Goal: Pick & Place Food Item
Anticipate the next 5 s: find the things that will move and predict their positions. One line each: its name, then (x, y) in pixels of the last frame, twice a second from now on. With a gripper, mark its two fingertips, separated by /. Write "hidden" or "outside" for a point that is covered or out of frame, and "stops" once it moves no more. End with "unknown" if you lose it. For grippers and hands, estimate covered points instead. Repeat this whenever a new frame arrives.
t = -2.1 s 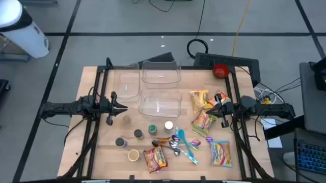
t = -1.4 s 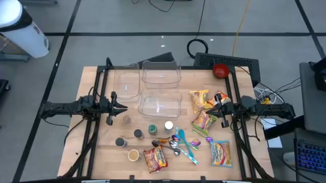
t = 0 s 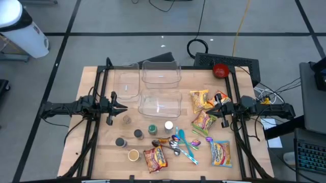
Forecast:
robot's left gripper: (128, 108)/(127, 110) (128, 108)/(127, 110) (124, 104)/(124, 106) (123, 95)/(123, 96) (127, 100)/(127, 107) (128, 113)/(131, 118) (125, 115)/(128, 120) (125, 115)/(128, 119) (123, 115)/(129, 123) (123, 116)/(128, 122) (127, 118)/(130, 122)

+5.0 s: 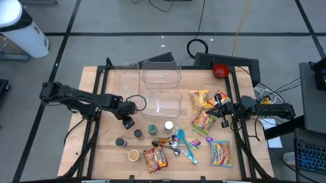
small clear glass shaker: hidden hidden (131, 72) (127, 66) (124, 72) (123, 74) (123, 76) (123, 76) (123, 76) (123, 77) hidden
robot's left gripper: (127, 118)/(130, 122) (136, 102)/(138, 107) (127, 69)/(131, 74) (123, 60)/(128, 63) (120, 73)/(124, 75) (118, 72)/(123, 74) (121, 75)/(125, 76) (121, 75)/(126, 77) (120, 75)/(127, 77) (119, 67)/(127, 70) (127, 71)/(133, 75)

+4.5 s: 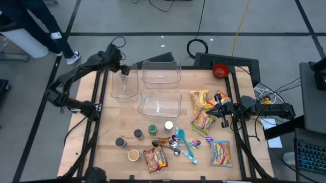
robot's left gripper: (119, 67)/(127, 70) (127, 71)/(133, 75) (140, 89)/(142, 96) (151, 116)/(149, 125) (140, 128)/(141, 138) (138, 130)/(140, 140) (138, 127)/(140, 137) (139, 129)/(141, 139) (139, 130)/(141, 140) (147, 136)/(148, 146) (145, 134)/(146, 145)

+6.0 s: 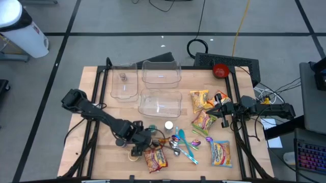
red spice jar with black lid: hidden hidden hidden hidden hidden hidden (130, 97) (126, 73) (128, 68) (130, 73) (129, 74)
robot's left gripper: (143, 135)/(143, 147) (144, 134)/(144, 145) (144, 135)/(144, 144) (147, 136)/(146, 145) (146, 135)/(145, 142) (138, 125)/(139, 132) (124, 91)/(128, 96) (120, 66)/(126, 70) (123, 64)/(128, 67) (126, 70)/(131, 72) (125, 71)/(130, 73)

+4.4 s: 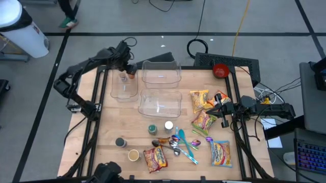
robot's left gripper: (126, 69)/(132, 71) (125, 72)/(130, 73) (124, 71)/(129, 73) (124, 72)/(132, 75) (127, 64)/(136, 69) (141, 86)/(146, 96) (152, 124)/(150, 138) (153, 123)/(153, 136) (155, 122)/(154, 134) (154, 126)/(153, 138) (154, 124)/(154, 137)

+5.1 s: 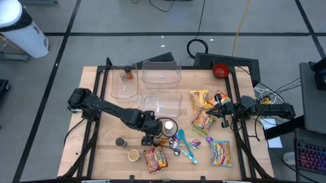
spice jar with green lid: hidden hidden hidden hidden hidden hidden hidden (149, 110) (137, 83) (126, 71) (124, 73)
robot's left gripper: (154, 124)/(154, 137) (155, 127)/(154, 135) (155, 127)/(154, 136) (155, 127)/(154, 136) (155, 128)/(153, 136) (155, 129)/(154, 136) (155, 126)/(154, 134) (146, 101)/(148, 109) (132, 76)/(136, 83) (119, 66)/(125, 69) (115, 73)/(121, 75)

